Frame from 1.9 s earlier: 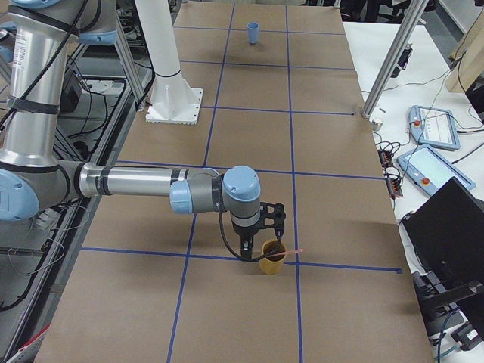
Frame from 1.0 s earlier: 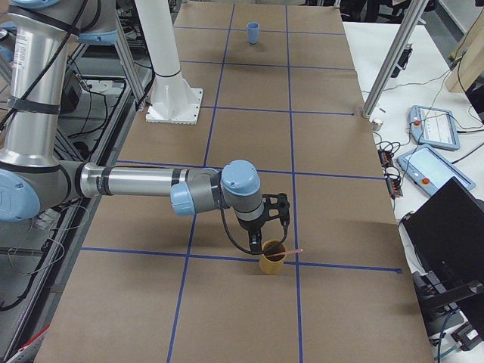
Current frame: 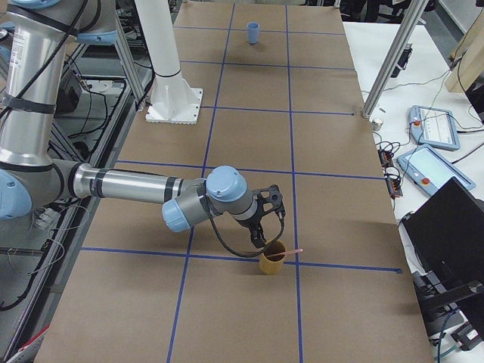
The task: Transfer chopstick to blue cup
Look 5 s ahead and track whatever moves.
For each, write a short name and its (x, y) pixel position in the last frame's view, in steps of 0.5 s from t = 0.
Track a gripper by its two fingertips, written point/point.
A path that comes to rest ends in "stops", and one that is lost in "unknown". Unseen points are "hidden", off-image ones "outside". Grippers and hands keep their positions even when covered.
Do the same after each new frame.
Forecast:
blue cup: (253, 33) (253, 33) (253, 33) (253, 33) (253, 33) (253, 33) (258, 36) (265, 41) (265, 57) (261, 82) (257, 96)
robot's left gripper: outside outside/(268, 4) (258, 12)/(256, 16) (252, 19)/(250, 23) (253, 24)/(251, 28) (252, 30)/(251, 32) (252, 30)/(252, 30) (264, 31)/(264, 31) (267, 54)/(267, 55) (262, 77)/(262, 78) (257, 90)/(257, 91)
robot's right gripper: (258, 215)/(264, 241) (258, 197)/(260, 221) (260, 189)/(260, 212) stops

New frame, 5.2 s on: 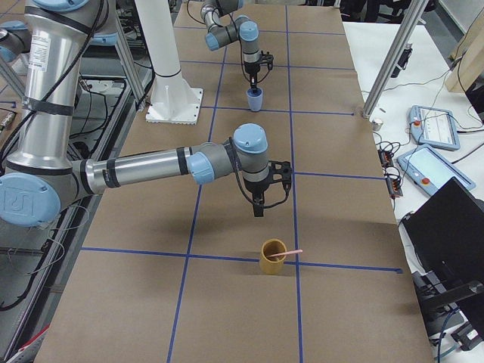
pink chopstick: (283, 253) (283, 253) (283, 253) (283, 253) (283, 253) (283, 253) (283, 253) (282, 253) (282, 252) (289, 232) (297, 212)
robot's left gripper: (256, 93)/(256, 93) (259, 89)/(259, 94) (276, 65)/(276, 73) (297, 22)/(294, 30) outside/(292, 4) outside stops
robot's right gripper: (261, 192)/(261, 215) (261, 192)/(261, 215) (261, 193)/(261, 216) (260, 199)/(263, 222) (261, 211)/(264, 235) (275, 232)/(277, 257) (294, 239)/(293, 264) (301, 242)/(299, 259) (300, 247)/(300, 249) (302, 236)/(301, 238) (317, 219)/(317, 222)

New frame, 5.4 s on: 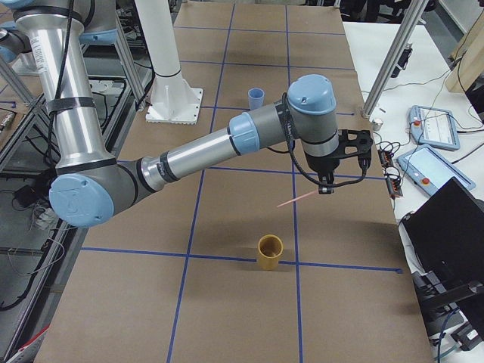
pink chopstick: (302, 197) (295, 144) (283, 114) (270, 99) (258, 85) (257, 84) (255, 83) (261, 82) (264, 84) (264, 89) (263, 93)
robot's right gripper: (330, 190)/(330, 192) (321, 137)/(321, 139) (303, 96)/(302, 98) (281, 78)/(280, 79) (270, 82)/(269, 83) (267, 86)/(266, 87) (266, 80)/(265, 81) (273, 76)/(272, 77) (279, 80)/(279, 82) (276, 87)/(275, 88) (283, 77)/(278, 85)

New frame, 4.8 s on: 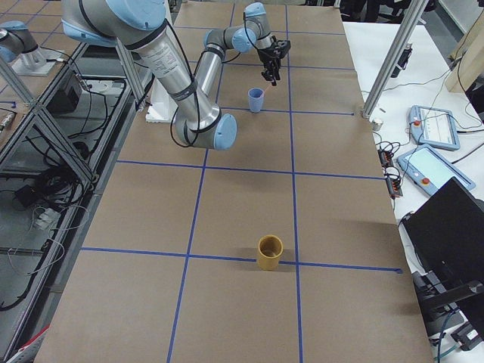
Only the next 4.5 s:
robot's right gripper: (278, 82)/(275, 87) (294, 79)/(290, 92) (314, 128)/(316, 144) (295, 197)/(298, 220) (268, 231)/(270, 257) (263, 236)/(265, 262) stops

